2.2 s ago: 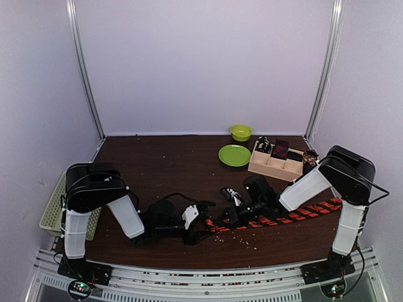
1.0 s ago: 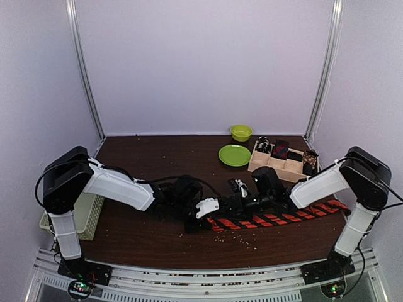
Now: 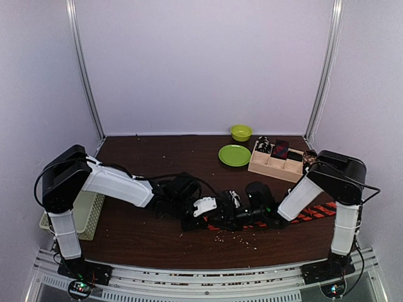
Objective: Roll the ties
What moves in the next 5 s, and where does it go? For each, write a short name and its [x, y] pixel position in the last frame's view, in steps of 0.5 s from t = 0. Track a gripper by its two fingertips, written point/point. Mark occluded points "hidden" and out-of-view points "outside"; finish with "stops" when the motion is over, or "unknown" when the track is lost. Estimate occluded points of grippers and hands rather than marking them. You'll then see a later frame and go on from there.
robot's left gripper: [205, 221]/[206, 227] [205, 221]/[206, 227] [206, 221]/[207, 227] [199, 215]/[204, 231] [206, 215]/[210, 227] [207, 218]/[209, 225] [206, 217]/[208, 224] [204, 217]/[206, 224] [200, 214]/[205, 232] [212, 216]/[216, 228] [210, 218]/[212, 226]
robot's right gripper: [207, 221]/[211, 225] [207, 220]/[210, 224] [209, 220]/[210, 221] [210, 221]/[211, 221] [211, 222]/[212, 222] [214, 219]/[217, 222] [209, 212]/[214, 216] [205, 217]/[206, 218] [211, 220]/[212, 220] stops

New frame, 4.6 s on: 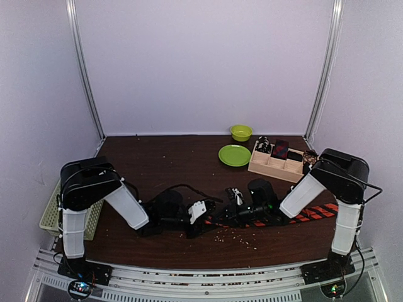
robot's left gripper: [212, 217]/[215, 227] [209, 217]/[212, 227] [207, 215]/[212, 229] [212, 217]/[215, 224] [211, 215]/[213, 222] [210, 215]/[212, 222] [210, 215]/[212, 222] [207, 211]/[211, 226] [207, 211]/[213, 226] [215, 212]/[218, 221] [213, 214]/[215, 221]
robot's right gripper: [213, 219]/[213, 219] [215, 220]/[215, 220] [216, 221]/[216, 221] [216, 218]/[217, 218] [216, 214]/[222, 218] [211, 212]/[216, 216] [212, 209]/[216, 213] [216, 215]/[217, 216] [218, 215]/[218, 215] [217, 215]/[218, 215] [219, 209]/[225, 212]

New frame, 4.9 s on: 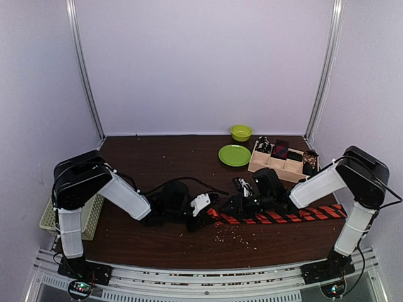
robot's left gripper: [212, 215]/[214, 221] [212, 214]/[213, 222] [208, 210]/[212, 226] [209, 208]/[216, 227] [221, 212]/[224, 221] [219, 219]/[220, 227] [216, 220]/[218, 229] [212, 216]/[215, 233] [216, 216]/[221, 233] [223, 222]/[224, 230] [223, 222]/[224, 230]
robot's right gripper: [219, 210]/[224, 213] [212, 213]/[216, 215] [218, 216]/[218, 216] [225, 216]/[225, 216] [223, 216]/[223, 216] [225, 210]/[231, 213] [216, 219]/[219, 221] [222, 224]/[222, 224] [225, 223]/[225, 223] [226, 219]/[231, 221] [221, 215]/[227, 219]

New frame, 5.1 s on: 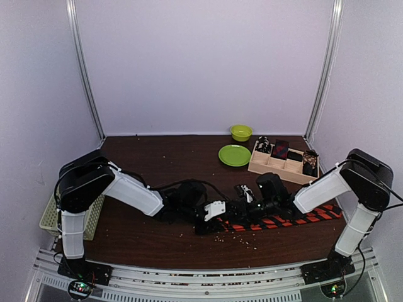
robot's left gripper: [223, 222]/[223, 231] [218, 218]/[221, 235] [225, 216]/[230, 229] [226, 222]/[228, 230] [226, 223]/[227, 231] [224, 222]/[225, 231] [224, 222]/[225, 231] [225, 222]/[225, 231] [224, 221]/[226, 232] [213, 219]/[218, 236] [213, 221]/[217, 234]
robot's right gripper: [221, 218]/[224, 220] [230, 221]/[230, 221] [229, 221]/[230, 221] [232, 220]/[238, 221] [223, 223]/[229, 226] [222, 224]/[222, 224] [227, 225]/[229, 227] [230, 223]/[235, 225] [227, 226]/[228, 226] stops

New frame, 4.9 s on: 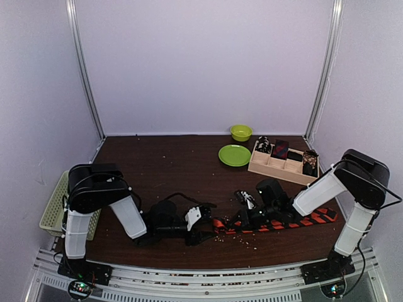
red and black striped tie: [278, 223] [278, 223] [279, 223] [279, 223] [278, 223] [278, 223] [277, 223] [275, 223] [268, 223] stops
robot's left gripper: [212, 221]/[216, 234] [224, 220]/[226, 229] [230, 221]/[232, 231] [231, 222]/[232, 230] [231, 223]/[231, 231] [230, 223]/[231, 231] [222, 216]/[225, 234] [194, 183]/[209, 205] [195, 204]/[205, 225] [215, 216]/[220, 236] [222, 223]/[224, 231]
robot's right gripper: [228, 227]/[228, 227] [228, 227]/[228, 227] [228, 226]/[228, 226] [234, 222]/[237, 223] [231, 218]/[237, 221] [229, 220]/[229, 221] [234, 222]/[234, 222] [232, 223]/[232, 223] [224, 227]/[224, 227] stops

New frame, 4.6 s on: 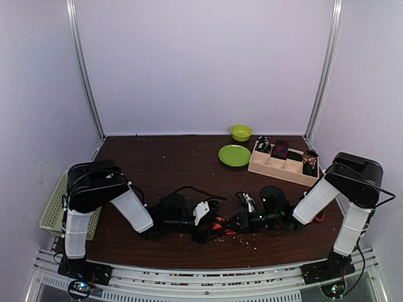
red and black striped tie: [267, 223] [267, 224] [267, 224] [267, 225] [267, 225] [266, 225] [264, 226] [261, 227] stops
robot's left gripper: [218, 217]/[223, 234] [221, 224]/[222, 231] [218, 224]/[220, 231] [218, 222]/[219, 233] [213, 218]/[218, 237] [225, 219]/[229, 230] [215, 224]/[217, 232] [216, 224]/[217, 233] [214, 218]/[217, 239] [222, 219]/[226, 238] [224, 227]/[225, 236]
robot's right gripper: [225, 227]/[225, 228] [227, 226]/[229, 227] [223, 220]/[229, 223] [220, 222]/[220, 222] [231, 225]/[232, 225] [231, 225]/[231, 225] [225, 221]/[233, 222] [218, 225]/[222, 228] [226, 229]/[227, 229] [231, 231]/[232, 231] [232, 224]/[240, 227]

